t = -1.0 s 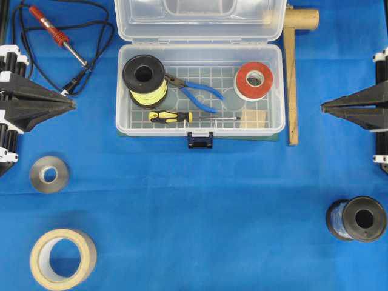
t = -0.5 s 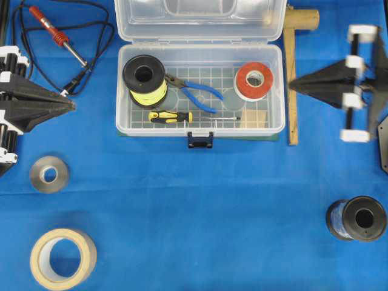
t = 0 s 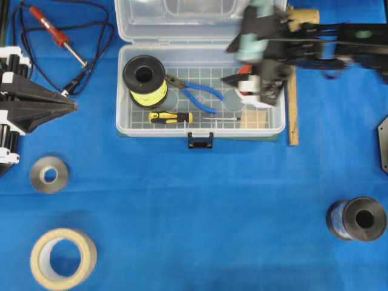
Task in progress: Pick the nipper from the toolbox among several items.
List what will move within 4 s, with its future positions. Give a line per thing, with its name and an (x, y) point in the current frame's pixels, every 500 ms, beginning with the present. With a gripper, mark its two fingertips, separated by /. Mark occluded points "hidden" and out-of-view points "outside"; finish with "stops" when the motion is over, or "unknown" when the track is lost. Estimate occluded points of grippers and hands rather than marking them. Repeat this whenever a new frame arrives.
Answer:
blue-handled nipper pliers: (194, 92) (194, 92) (194, 92) (194, 75) (195, 94) (195, 162) (198, 175) (200, 189) (200, 192)
right gripper: (227, 50)/(221, 79) (198, 74)/(197, 92) (196, 78)/(194, 89) (201, 65)/(200, 72) (208, 83)/(207, 90) (208, 149)/(209, 157) (210, 161)/(211, 170) (211, 173)/(212, 184) (260, 134)/(263, 165)

